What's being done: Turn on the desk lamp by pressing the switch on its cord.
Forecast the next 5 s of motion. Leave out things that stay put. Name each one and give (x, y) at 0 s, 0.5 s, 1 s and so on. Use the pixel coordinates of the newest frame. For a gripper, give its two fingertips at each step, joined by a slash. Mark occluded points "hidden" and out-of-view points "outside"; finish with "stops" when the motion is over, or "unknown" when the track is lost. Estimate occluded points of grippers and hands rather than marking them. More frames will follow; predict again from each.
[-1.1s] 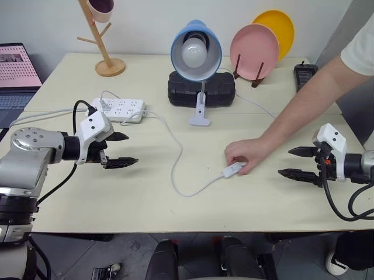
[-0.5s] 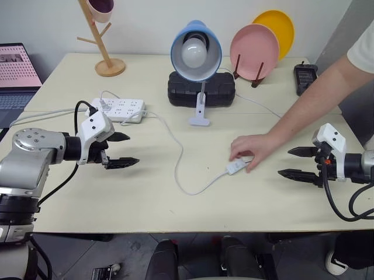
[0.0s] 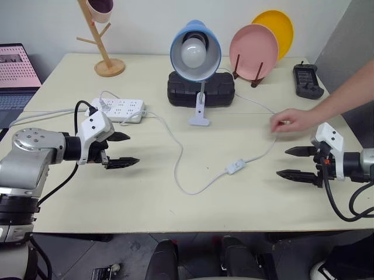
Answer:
white inline cord switch: (235, 167) (235, 167) (235, 167) (235, 167) (228, 155) (222, 155) (218, 158) (214, 158) (212, 157) (213, 155) (214, 154)
left gripper: (130, 138)/(140, 160) (164, 148)/(171, 174) (181, 156)/(188, 185) (179, 155)/(186, 184) (174, 149)/(183, 174) (196, 148)/(203, 156) (213, 156)/(215, 158) (214, 158)/(217, 159) (212, 159)/(215, 161) (211, 158)/(214, 159) (204, 148)/(207, 151)
right gripper: (285, 152)/(276, 173) (254, 143)/(255, 169) (233, 152)/(241, 174) (233, 158)/(238, 170) (231, 150)/(231, 161) (223, 148)/(225, 160) (218, 150)/(221, 162) (212, 150)/(217, 162) (210, 149)/(216, 161) (211, 147)/(217, 159) (212, 146)/(218, 158)

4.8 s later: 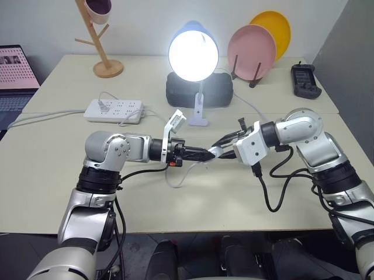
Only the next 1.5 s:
white inline cord switch: (213, 154) (214, 155) (220, 159) (223, 162)
left gripper: (213, 155)/(215, 156) (190, 136)/(196, 143) (170, 131)/(178, 150) (150, 128)/(161, 153)
right gripper: (211, 146)/(217, 157) (214, 147)/(220, 158) (223, 143)/(229, 163) (240, 135)/(244, 163)

